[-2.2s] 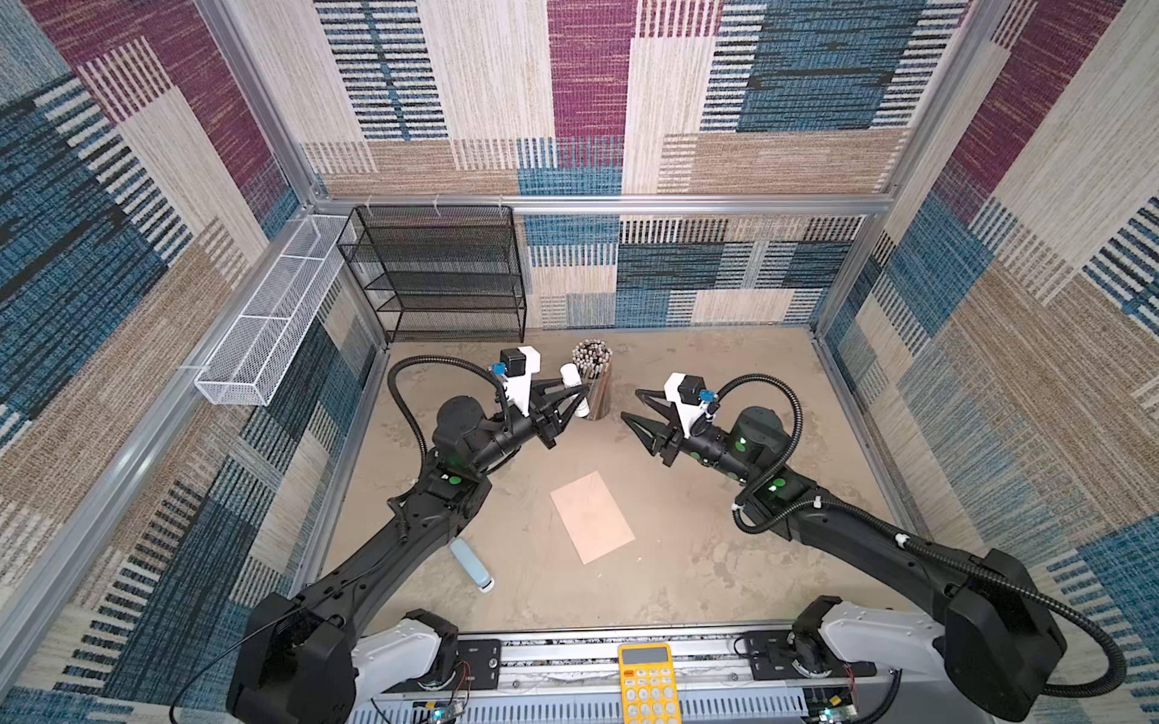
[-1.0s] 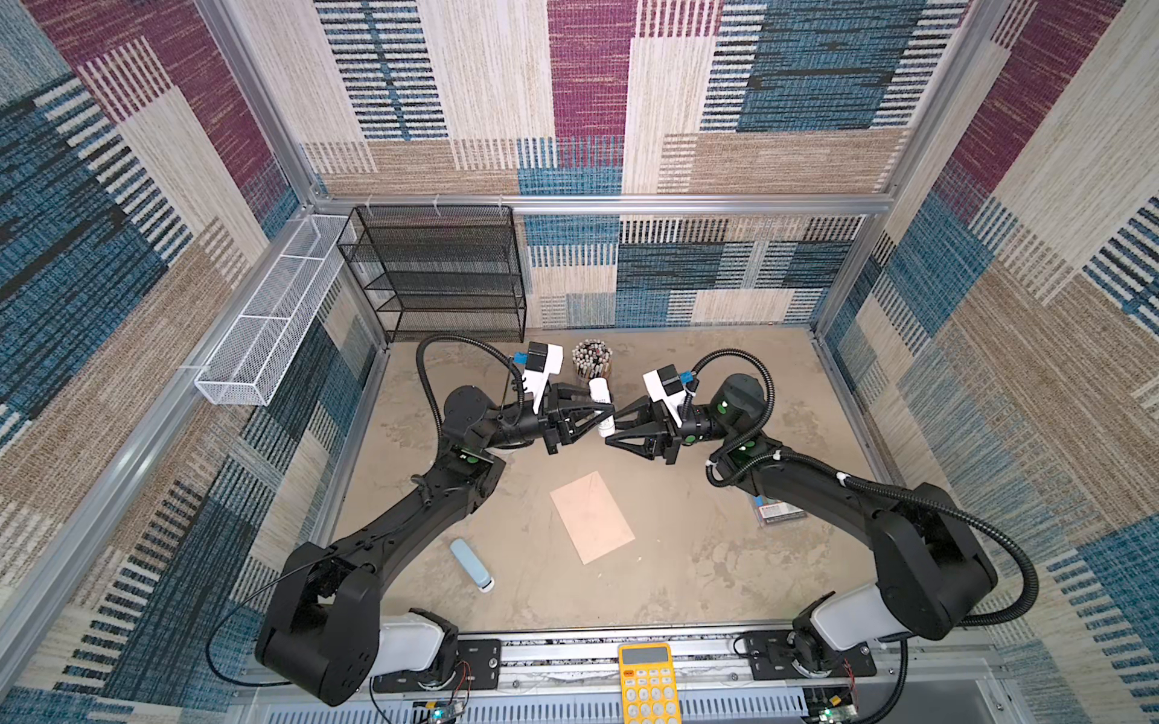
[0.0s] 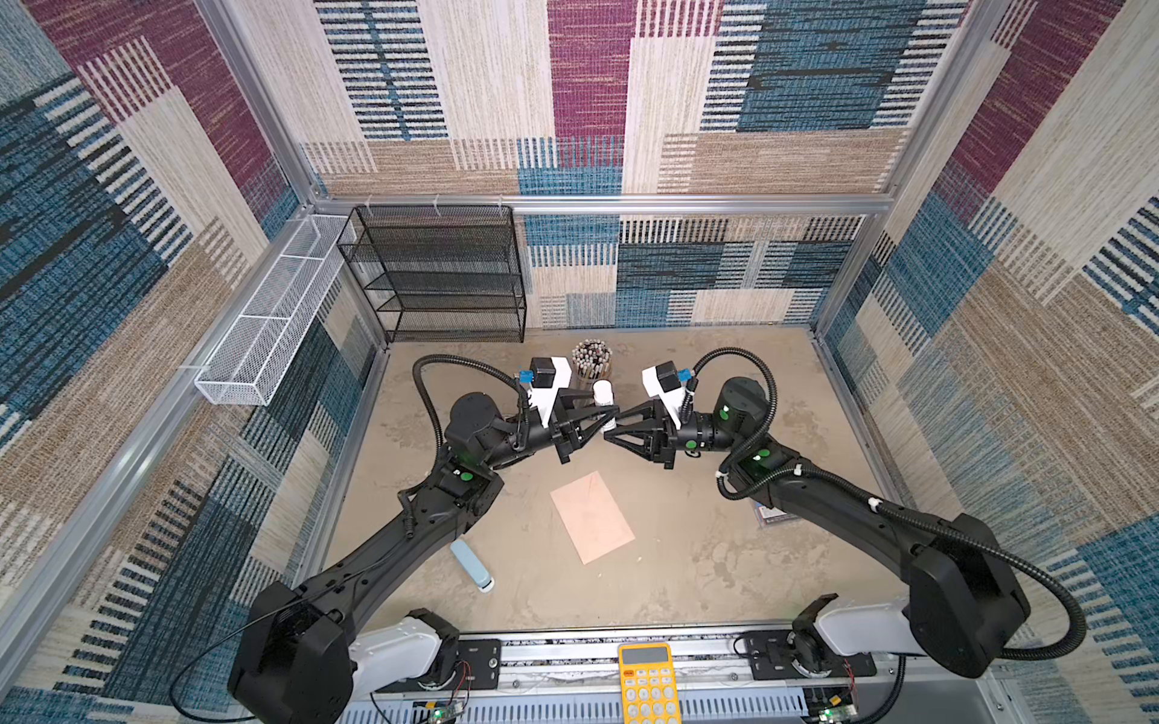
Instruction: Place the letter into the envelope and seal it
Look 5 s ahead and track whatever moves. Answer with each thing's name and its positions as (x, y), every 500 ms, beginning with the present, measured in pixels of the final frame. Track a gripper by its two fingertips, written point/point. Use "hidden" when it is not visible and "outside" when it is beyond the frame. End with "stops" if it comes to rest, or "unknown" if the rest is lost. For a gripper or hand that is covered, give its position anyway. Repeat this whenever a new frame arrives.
white glue stick: (605, 407) (605, 409) (605, 409) (605, 409) (591, 404) (601, 426) (596, 447) (595, 459) (594, 471) stops
robot's left gripper: (611, 399)/(616, 409) (609, 400)/(615, 409) (610, 400)/(616, 409) (608, 398)/(615, 406) (594, 388)/(601, 396) (605, 418)/(613, 427) (602, 447)/(610, 456) (601, 464)/(609, 473) stops
robot's right gripper: (605, 432)/(605, 422) (600, 434)/(606, 425) (599, 434)/(608, 426) (597, 434)/(607, 426) (629, 421)/(646, 404) (652, 387)/(676, 379) (664, 402)/(691, 404) (662, 409)/(688, 412) (664, 424)/(686, 427) (666, 431)/(686, 433) (670, 436)/(687, 438)

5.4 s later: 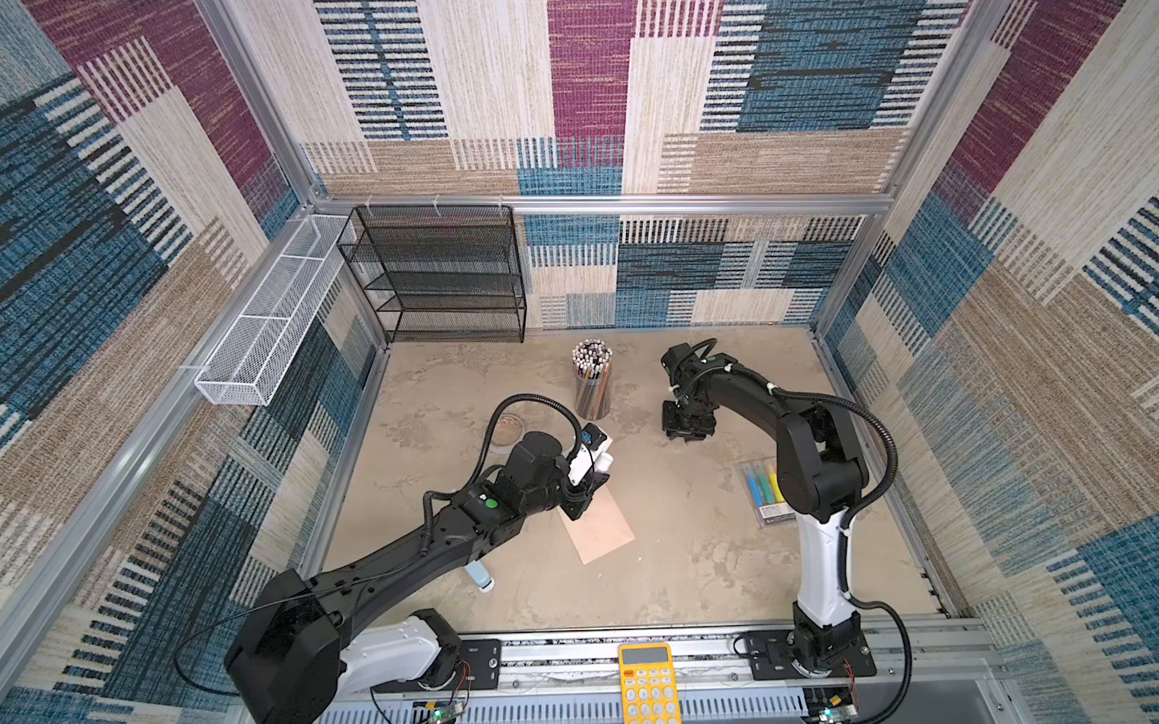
white glue stick: (596, 472) (597, 470) (598, 469) (601, 463) (606, 454) stops
small clear glue cap: (690, 436) (683, 427) (677, 417) (666, 410) (648, 420) (640, 428) stops
robot's left gripper: (599, 468)/(607, 477) (599, 469)/(607, 477) (599, 469)/(607, 477) (607, 457)/(614, 467) (613, 444)/(620, 454) stops
robot's right gripper: (672, 437)/(686, 438) (674, 438)/(685, 439) (676, 432)/(686, 433) (665, 408)/(675, 409) (650, 417)/(656, 417) (642, 427)/(647, 428) (639, 426)/(642, 428) (637, 426)/(640, 428) stops

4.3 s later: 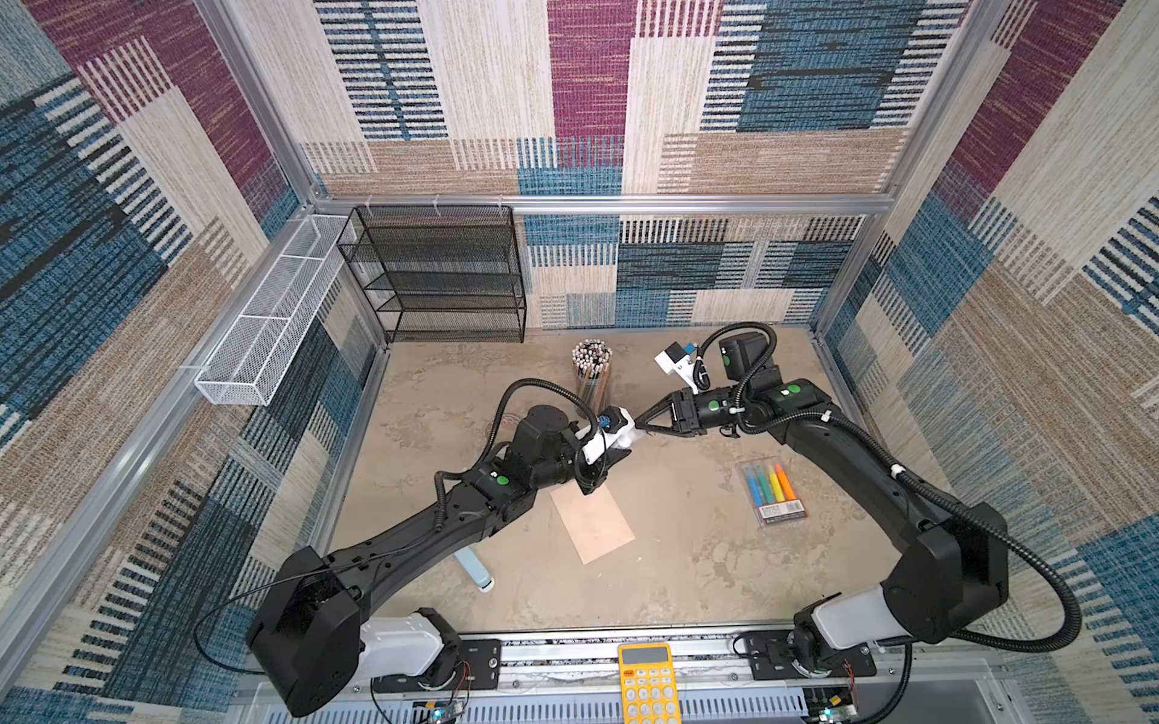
white glue stick: (610, 449) (610, 449) (610, 449) (609, 448) (605, 450) (598, 453) (593, 453) (588, 453) (587, 451) (589, 442) (590, 436)
small clear glue cap: (634, 427) (633, 426) (631, 425) (628, 425) (622, 428) (614, 433) (607, 432) (601, 431) (600, 430) (601, 423) (602, 418)
robot's left gripper: (623, 441)/(629, 452) (623, 443)/(629, 454) (620, 440)/(627, 450) (620, 440)/(626, 449) (616, 445)/(622, 454) (610, 444)/(617, 453) (604, 441)/(612, 450) (600, 442)/(608, 450) (598, 441)/(605, 449) (600, 434)/(608, 442) (603, 426)/(611, 435)
robot's right gripper: (635, 424)/(638, 426) (630, 423)/(633, 424) (629, 422)/(633, 423) (628, 423)/(632, 424) (620, 428)/(625, 428) (614, 431)/(619, 430) (607, 432)/(613, 430) (603, 431)/(609, 430) (603, 428)/(609, 426) (603, 418)/(611, 416) (605, 403)/(619, 399)

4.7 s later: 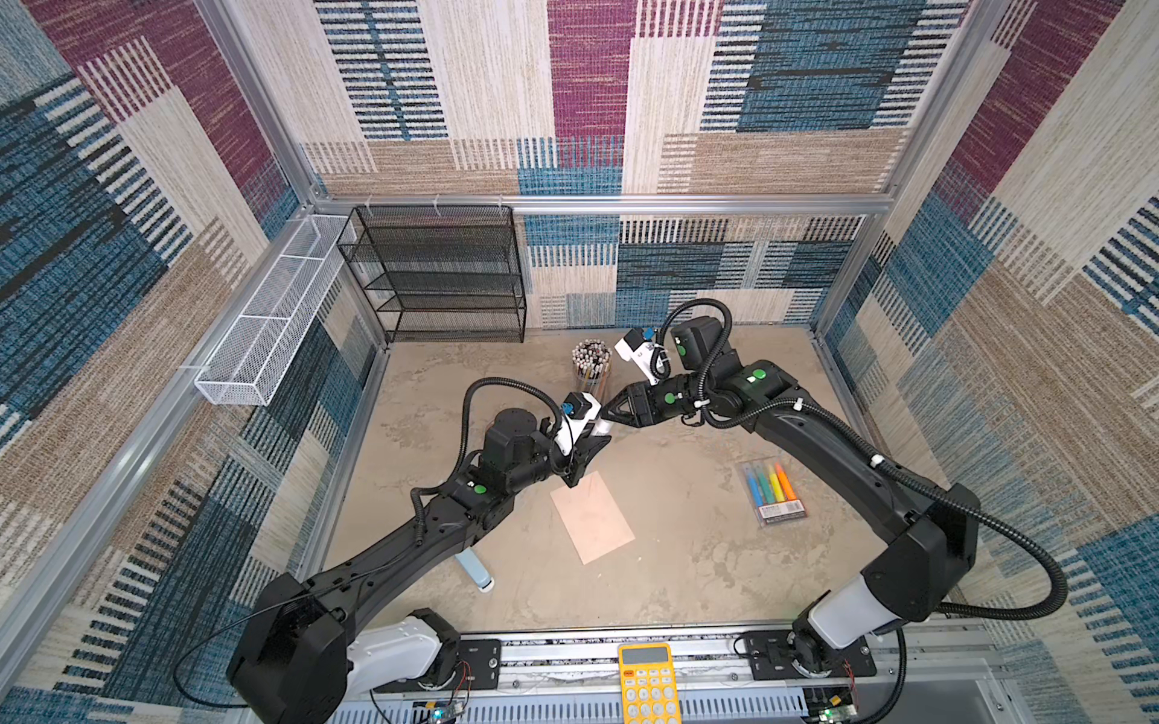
white glue stick: (590, 438) (590, 434) (590, 431) (569, 451) (547, 471) (542, 494) (538, 513) stops
small clear glue cap: (601, 420) (602, 415) (603, 411) (577, 430) (551, 449) (546, 473) (541, 493) stops
robot's left gripper: (602, 429)/(609, 438) (604, 426)/(612, 435) (598, 423)/(606, 432) (575, 433)/(584, 440) (547, 470)/(557, 474) (535, 498)/(546, 501) (529, 510)/(540, 512) (528, 512)/(538, 512) (527, 511)/(539, 512) (521, 513)/(541, 514) (523, 477)/(552, 478)
robot's right gripper: (603, 412)/(613, 409) (606, 401)/(622, 397) (626, 390)/(644, 386) (630, 411)/(648, 403) (628, 427)/(644, 421) (630, 439)/(646, 428) (630, 439)/(646, 428) (630, 438)/(646, 428) (630, 437)/(647, 426) stops

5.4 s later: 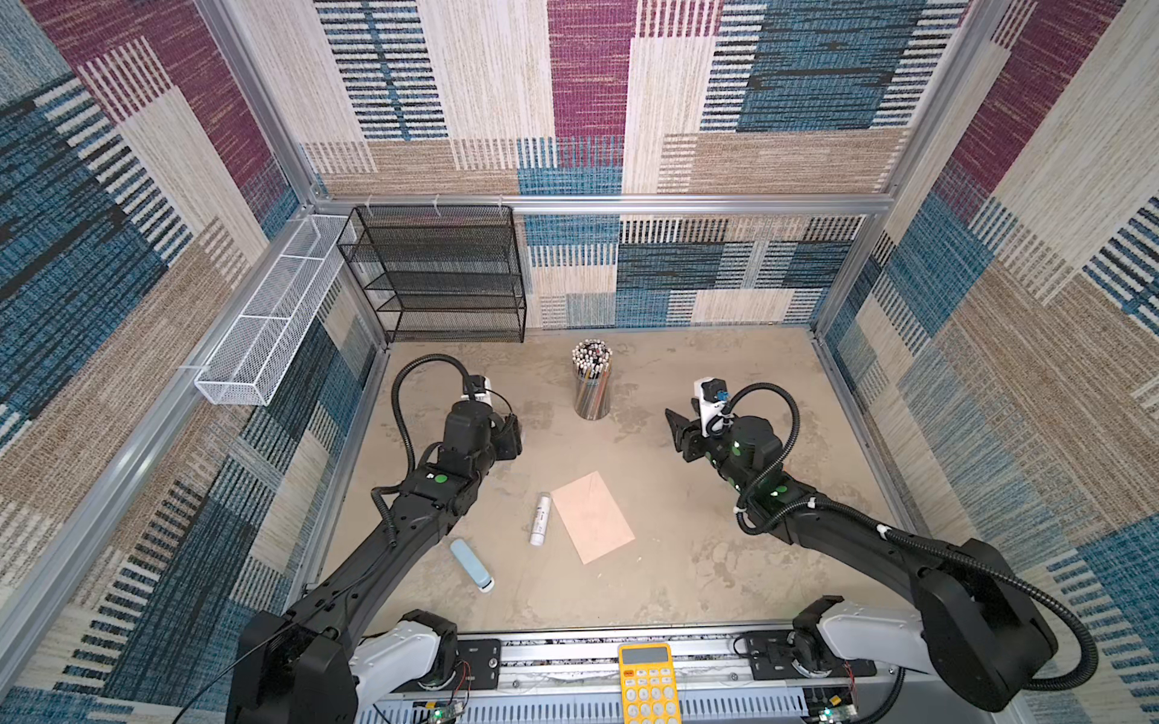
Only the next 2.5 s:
robot's left gripper: (484, 422)/(516, 419) (425, 433)/(457, 423) (407, 460)/(438, 448) (425, 446)/(453, 439) (429, 439)/(473, 433) (436, 435)/(480, 432)
robot's right gripper: (668, 411)/(693, 402) (760, 407)/(794, 412) (763, 423)/(798, 429) (758, 421)/(793, 423) (748, 420)/(794, 422) (748, 420)/(794, 422)

